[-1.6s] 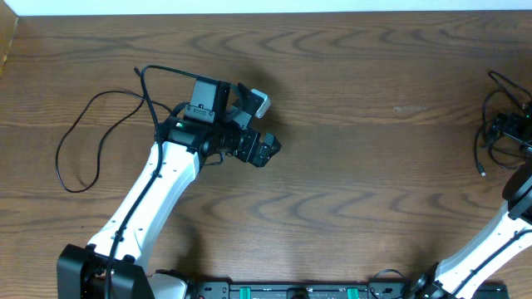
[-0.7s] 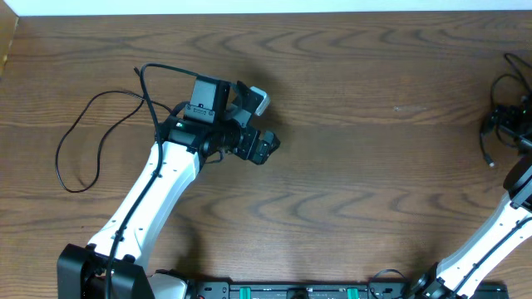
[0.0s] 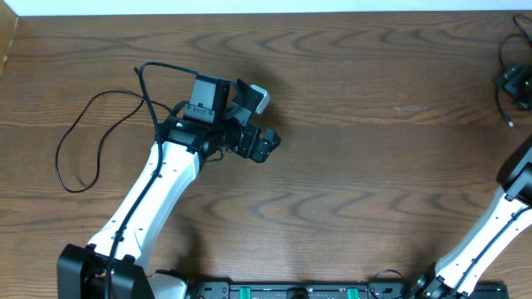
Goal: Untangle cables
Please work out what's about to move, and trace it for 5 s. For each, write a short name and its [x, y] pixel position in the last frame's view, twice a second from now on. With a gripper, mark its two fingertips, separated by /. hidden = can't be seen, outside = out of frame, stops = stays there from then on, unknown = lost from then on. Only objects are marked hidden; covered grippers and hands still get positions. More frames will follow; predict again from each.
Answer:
short black USB cable: [116, 130] [116, 130] [116, 130] [116, 130] [116, 130] [116, 130] [116, 130] [116, 130] [126, 121] [152, 100] [178, 79]
long coiled black cable: [517, 73] [514, 67] [511, 61] [508, 56] stops
robot's left gripper: [249, 122]/[279, 142] [249, 121]/[279, 141] [248, 121]/[279, 141] [198, 116]/[238, 124] [140, 121]/[182, 117] [91, 148]/[130, 135] [52, 175]/[83, 153] [49, 182]/[77, 157] [81, 182]/[105, 161] [129, 135]/[151, 125] [190, 102]/[216, 100]
robot's right gripper: [508, 77]/outside [473, 60]/[499, 83] [459, 76]/[490, 94] [404, 56]/[440, 59] [339, 69]/[373, 62] [309, 82]/[341, 70] [297, 88]/[329, 74] [271, 100]/[299, 81] [264, 106]/[291, 85] [273, 100]/[301, 81] [299, 88]/[330, 75]

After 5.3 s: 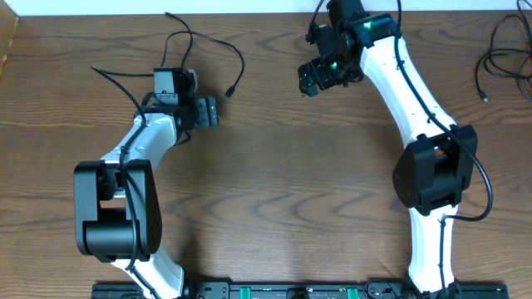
robot's left gripper: [185, 112]/[216, 110] [181, 109]/[221, 118] [215, 112]/[253, 131] [215, 113]/[253, 132] [215, 113]/[253, 132] [215, 114]/[253, 133] [212, 119]/[251, 138] [203, 116]/[245, 137] [189, 108]/[236, 129] [169, 136]/[217, 150] [167, 153]/[214, 165]
robot's right gripper: [302, 88]/[334, 76] [312, 82]/[344, 76] [331, 62]/[367, 59] [352, 62]/[399, 57] stops

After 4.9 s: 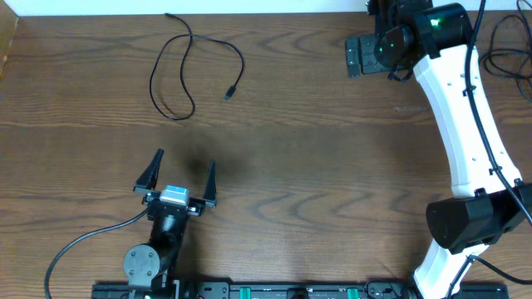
robot's left gripper: [165, 150]/[213, 162] [167, 159]/[212, 169] [165, 166]/[208, 171] stops
robot's right gripper: [352, 62]/[399, 57] [352, 62]/[399, 57] [352, 62]/[399, 57] [352, 62]/[399, 57] [352, 62]/[399, 57] [352, 62]/[399, 57] [354, 54]/[401, 49] [358, 44]/[406, 42] [361, 90]/[406, 88] [371, 147]/[413, 145] [382, 163]/[425, 164]

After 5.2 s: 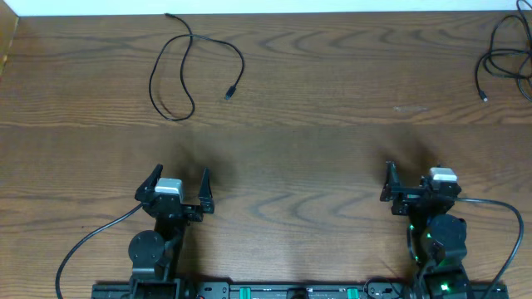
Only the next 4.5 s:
robot's right gripper: [389, 165]/[433, 167] [404, 164]/[449, 169] [408, 163]/[453, 169] stops

